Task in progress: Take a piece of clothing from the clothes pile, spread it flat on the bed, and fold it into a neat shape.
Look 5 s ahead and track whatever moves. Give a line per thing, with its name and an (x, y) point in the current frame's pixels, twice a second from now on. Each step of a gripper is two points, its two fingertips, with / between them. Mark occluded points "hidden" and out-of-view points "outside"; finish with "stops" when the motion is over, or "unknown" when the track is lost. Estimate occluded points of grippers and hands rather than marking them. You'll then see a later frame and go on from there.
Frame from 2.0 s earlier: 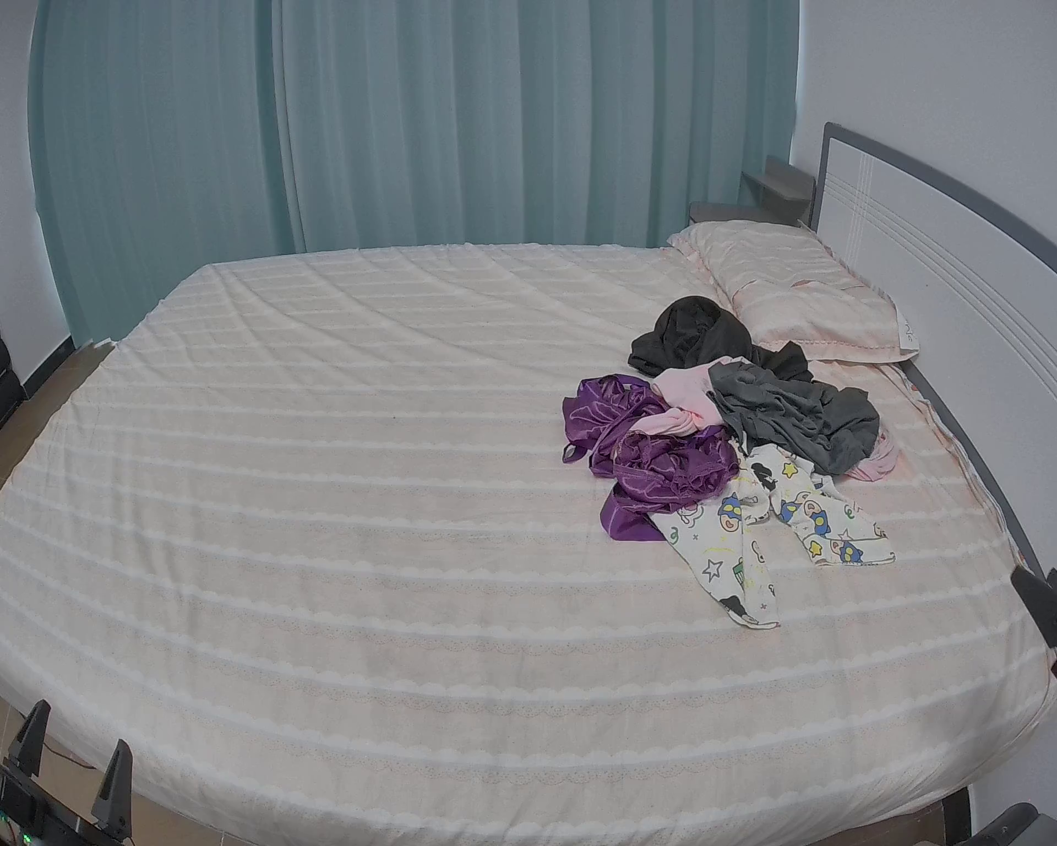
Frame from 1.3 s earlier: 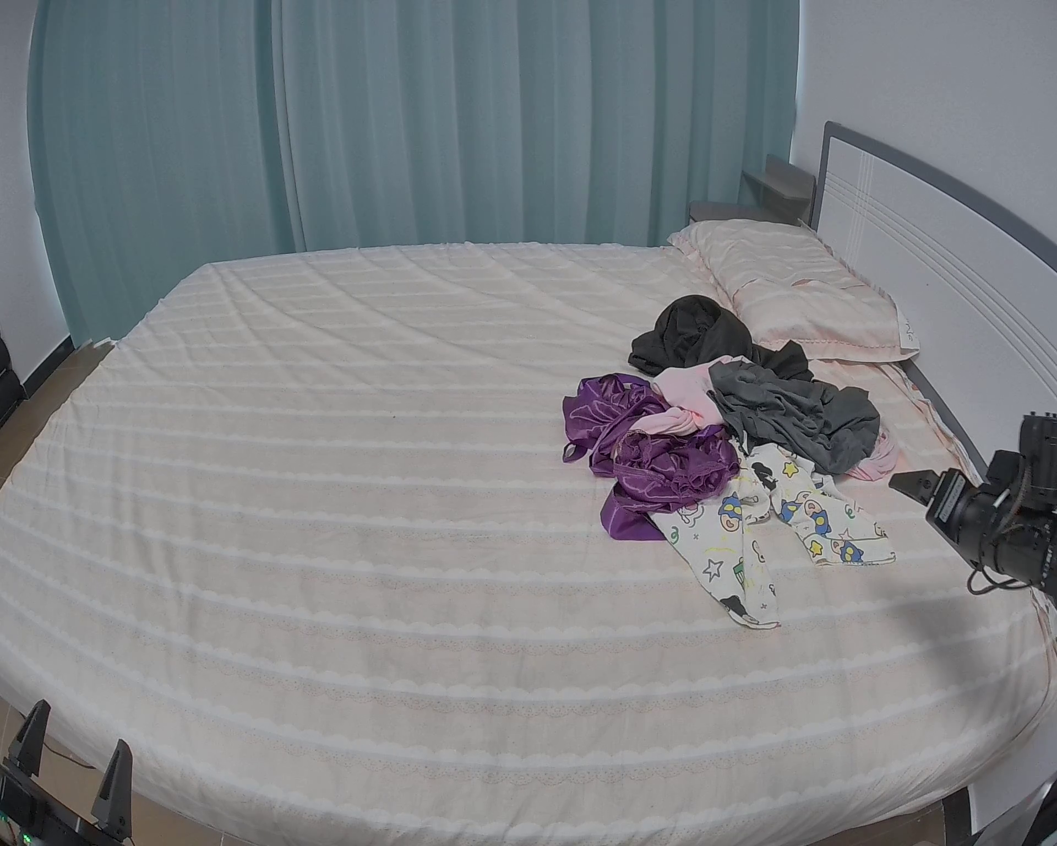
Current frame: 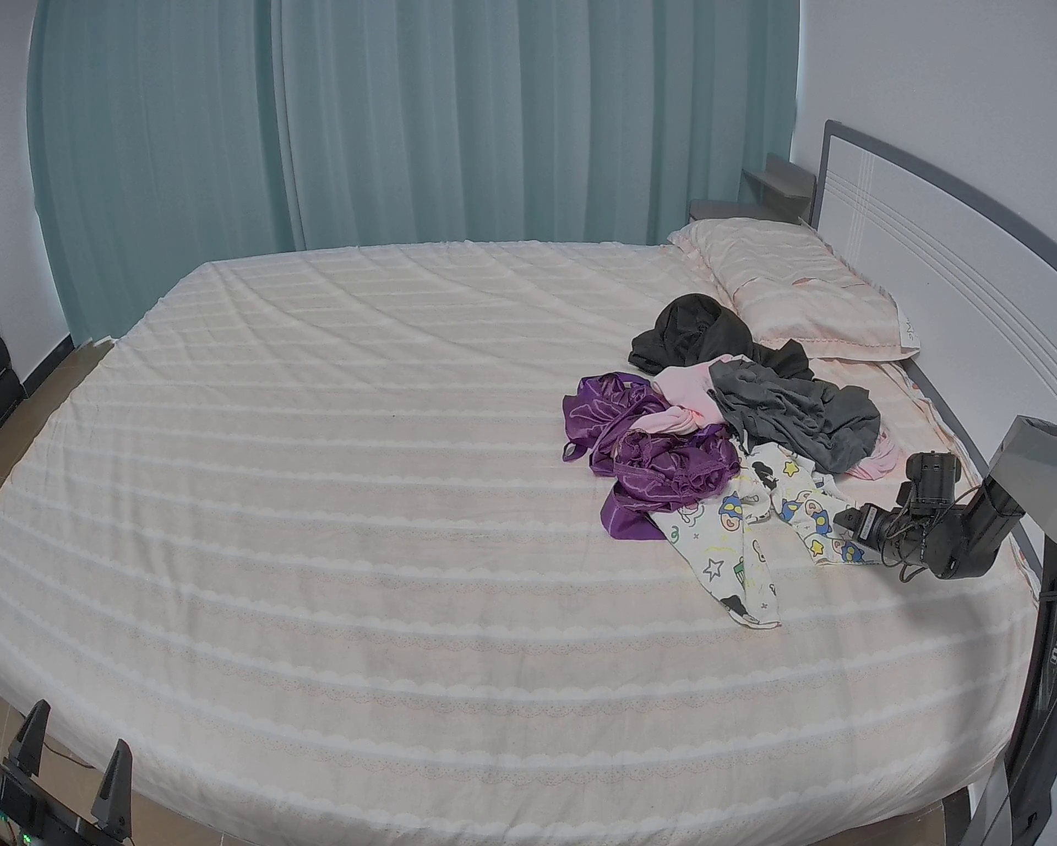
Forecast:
robot's left gripper: (48, 704)/(122, 742) (48, 704)/(122, 742) (48, 704)/(122, 742) (48, 704)/(122, 742) (48, 704)/(122, 742) (48, 704)/(122, 742) (48, 703)/(122, 742) (9, 656)/(73, 706) (111, 556)/(166, 624) (339, 555)/(431, 599) (454, 561)/(551, 579)
robot's right gripper: (837, 519)/(884, 542) (847, 526)/(889, 550) (796, 527)/(841, 545) (807, 535)/(812, 537) (812, 522)/(815, 523) (827, 510)/(830, 512) (854, 498)/(857, 500) (868, 472)/(871, 474) (867, 445)/(870, 447) (863, 448)/(865, 450) (838, 471)/(840, 473)

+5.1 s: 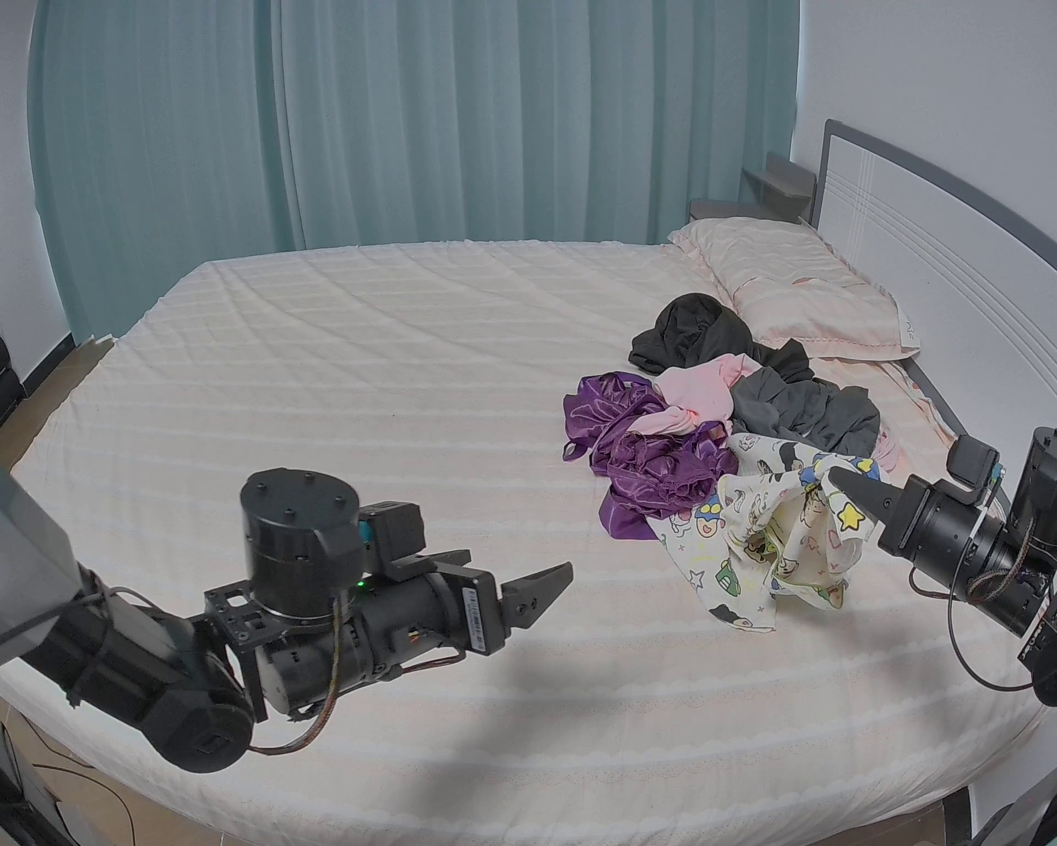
white cartoon-print shirt: (766, 527) (761, 539) (761, 538) (760, 538) (760, 537) (760, 527) (761, 516) (760, 512) (758, 512) (740, 518) (708, 520)
robot's left gripper: (467, 556)/(564, 569) (541, 550)/(634, 553) (592, 552)/(685, 553) (611, 533)/(709, 536) (645, 498)/(743, 497) (601, 503)/(690, 496) (581, 555)/(664, 550) (598, 604)/(672, 594) (617, 614)/(620, 613) (565, 587)/(569, 586) (460, 468)/(464, 467)
robot's right gripper: (834, 472)/(837, 473) (826, 468)/(828, 469) (830, 433)/(832, 434) (813, 426)/(815, 428) (803, 414)/(805, 415) (829, 353)/(830, 356) (837, 313)/(838, 316) (829, 274)/(830, 278) (815, 280)/(817, 284) (800, 306)/(802, 309) (801, 326)/(803, 329)

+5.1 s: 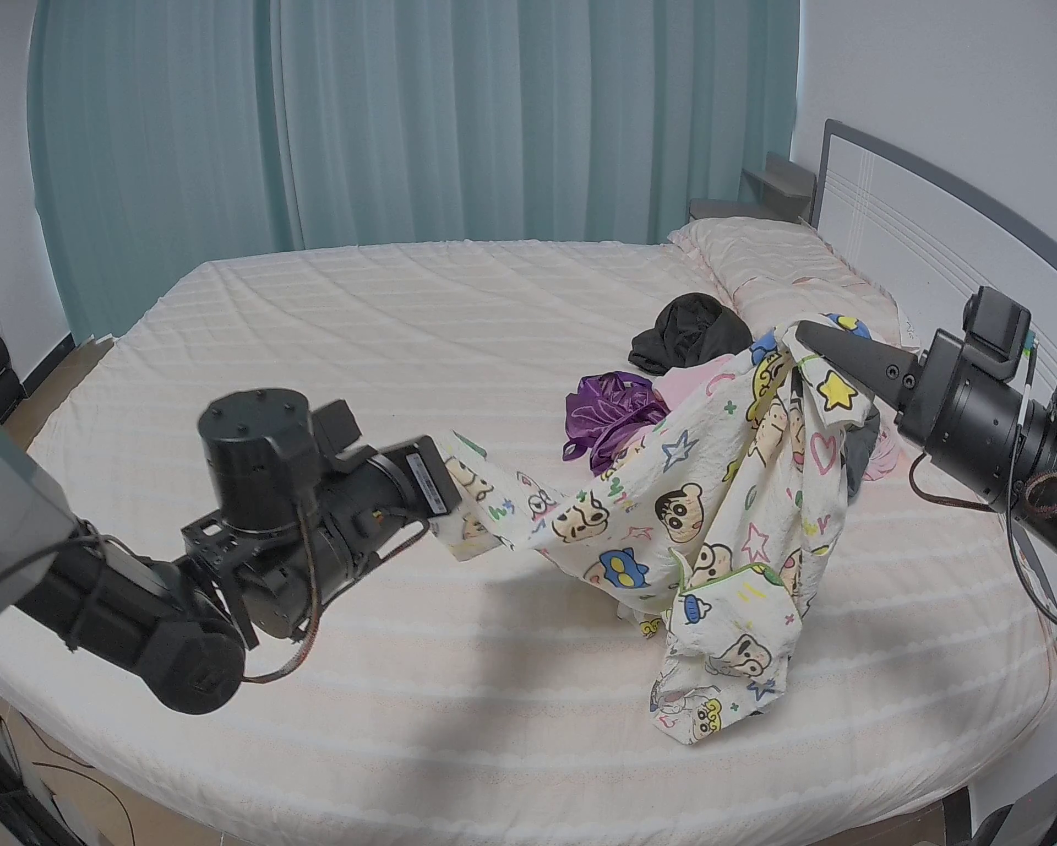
white cartoon-print shirt: (702, 520) (628, 430) (624, 469) (620, 509) (623, 505) (624, 500) (622, 481) (619, 459) (614, 468) (619, 492) (619, 505)
robot's left gripper: (441, 439)/(446, 437) (343, 293)/(348, 291) (328, 342)/(333, 340) (351, 440)/(356, 439) (346, 477)/(351, 475) (338, 473)/(342, 472) (321, 448)/(325, 446) (293, 414)/(298, 412) (284, 414)/(289, 412) (303, 441)/(308, 440) (298, 443)/(303, 442)
robot's right gripper: (804, 328)/(806, 331) (829, 199)/(833, 203) (810, 294)/(814, 297) (806, 373)/(810, 376) (811, 384)/(815, 386) (812, 382)/(816, 385) (823, 341)/(826, 345) (830, 278)/(834, 282) (827, 287)/(830, 290) (828, 323)/(831, 326) (835, 346)/(839, 349)

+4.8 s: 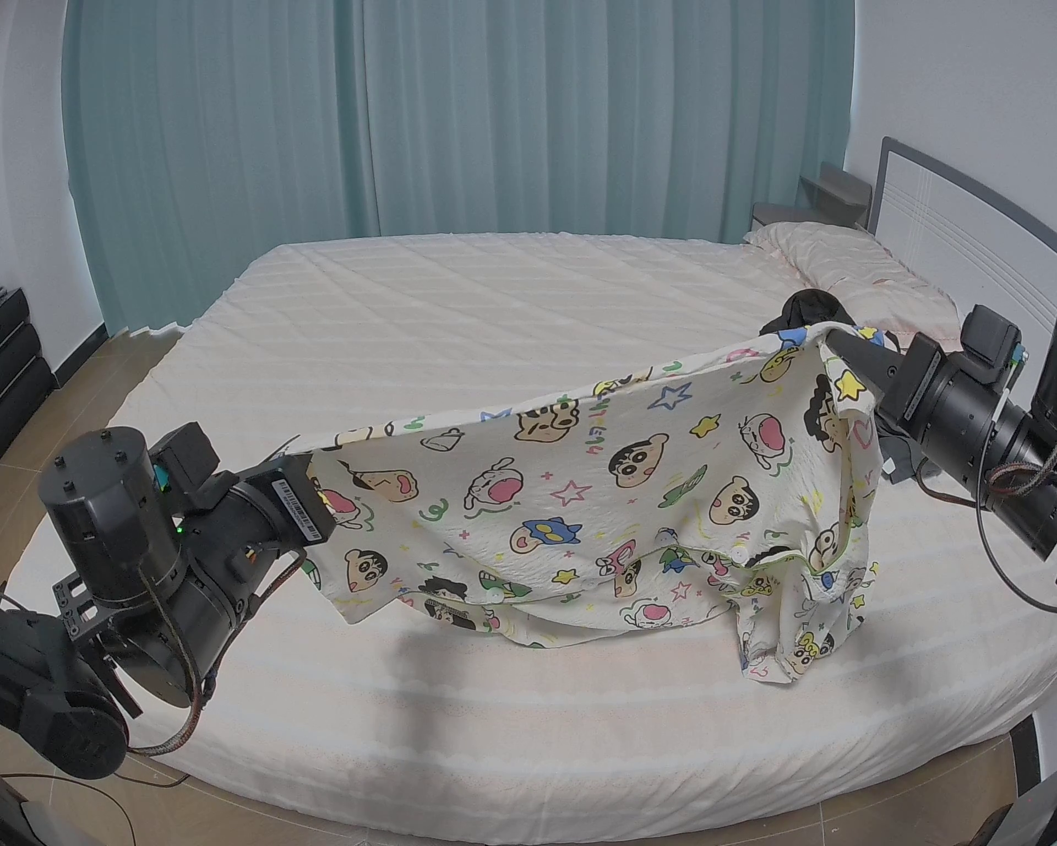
white cartoon-print shirt: (619, 501) (619, 501) (617, 483) (610, 472) (605, 466) (608, 448) (607, 454) (604, 491) (616, 527) (659, 584) (670, 638)
purple satin garment: hidden hidden (776, 415) (765, 398) hidden hidden hidden hidden hidden hidden (798, 443)
robot's left gripper: (300, 446)/(305, 444) (296, 441)/(301, 439) (286, 440)/(291, 438) (244, 401)/(249, 400) (194, 353)/(198, 351) (183, 305)/(188, 302) (205, 310)/(210, 308) (269, 338)/(274, 336) (288, 334)/(293, 332) (311, 347)/(316, 346) (355, 449)/(359, 448)
robot's right gripper: (833, 337)/(837, 340) (843, 355)/(847, 358) (859, 343)/(862, 346) (910, 293)/(912, 297) (973, 256)/(974, 260) (998, 203)/(999, 208) (947, 241)/(949, 246) (887, 296)/(891, 300) (862, 297)/(866, 301) (823, 303)/(827, 306) (794, 367)/(798, 369)

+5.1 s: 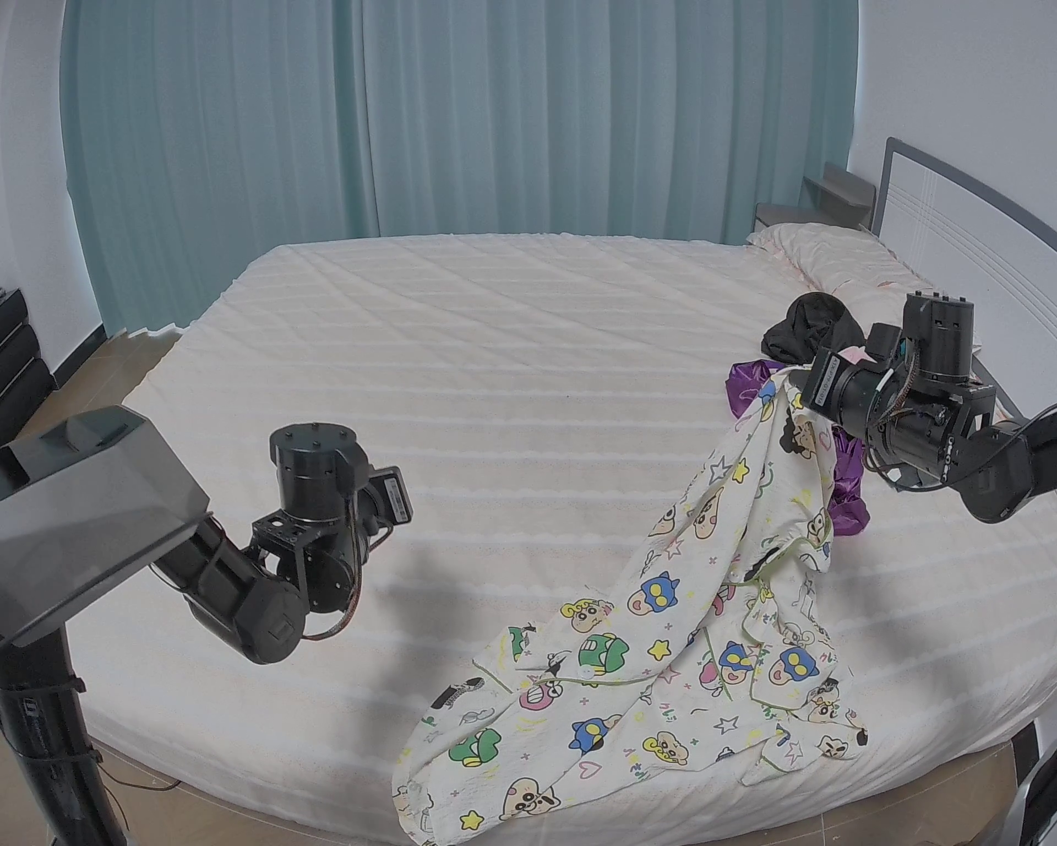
white cartoon-print shirt: (672, 649) (664, 663) (664, 666) (664, 666) (664, 666) (664, 663) (664, 660) (664, 658) (664, 660) (662, 658) (652, 641)
robot's left gripper: (364, 472)/(368, 471) (451, 562)/(454, 561) (488, 592)/(561, 571) (535, 604)/(607, 573) (541, 621)/(608, 593) (553, 607)/(556, 605) (502, 524)/(504, 522) (495, 537)/(507, 527) (527, 622)/(593, 586) (551, 616)/(560, 611) (515, 557)/(518, 555)
robot's right gripper: (794, 378)/(798, 380) (795, 433)/(799, 435) (798, 448)/(803, 450) (802, 447)/(806, 449) (809, 445)/(813, 448) (811, 443)/(815, 445) (812, 416)/(816, 418) (809, 415)/(813, 418) (806, 424)/(810, 426) (805, 426)/(809, 428) (806, 417)/(810, 420)

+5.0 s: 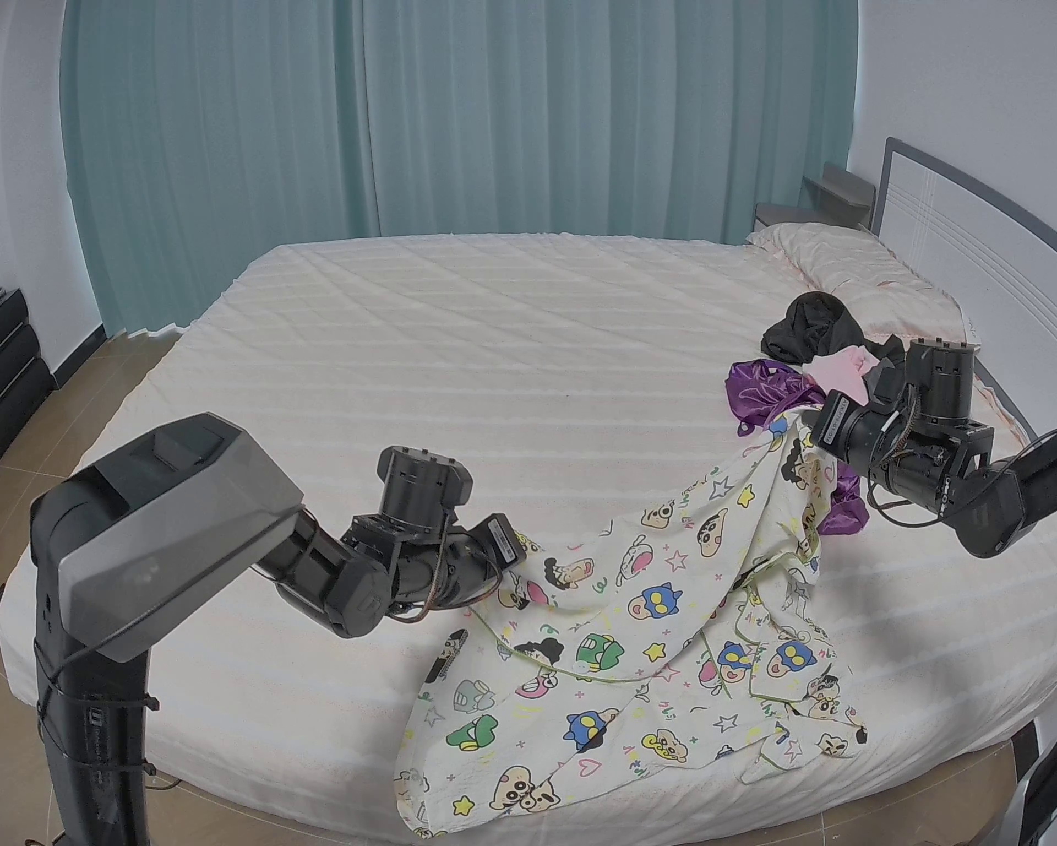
white cartoon-print shirt: (652, 641) (628, 597) (618, 573) (616, 582) (608, 603) (608, 616) stops
purple satin garment: (798, 443) (798, 443) (798, 443) (803, 453) (816, 476) stops
robot's left gripper: (515, 557)/(518, 555) (449, 472)/(452, 470) (428, 422)/(431, 420) (422, 431)/(424, 429) (426, 454)/(429, 452) (415, 487)/(446, 459) (378, 496)/(430, 449) (361, 502)/(414, 452) (352, 522)/(407, 469) (358, 533)/(416, 478) (356, 534)/(414, 479)
robot's right gripper: (806, 417)/(810, 420) (798, 380)/(802, 383) (784, 382)/(788, 385) (778, 386)/(781, 388) (765, 403)/(769, 405) (745, 433)/(758, 440) (744, 414)/(792, 453) (790, 421)/(835, 463) (843, 486)/(885, 532) (834, 523)/(876, 565) (833, 529)/(852, 547)

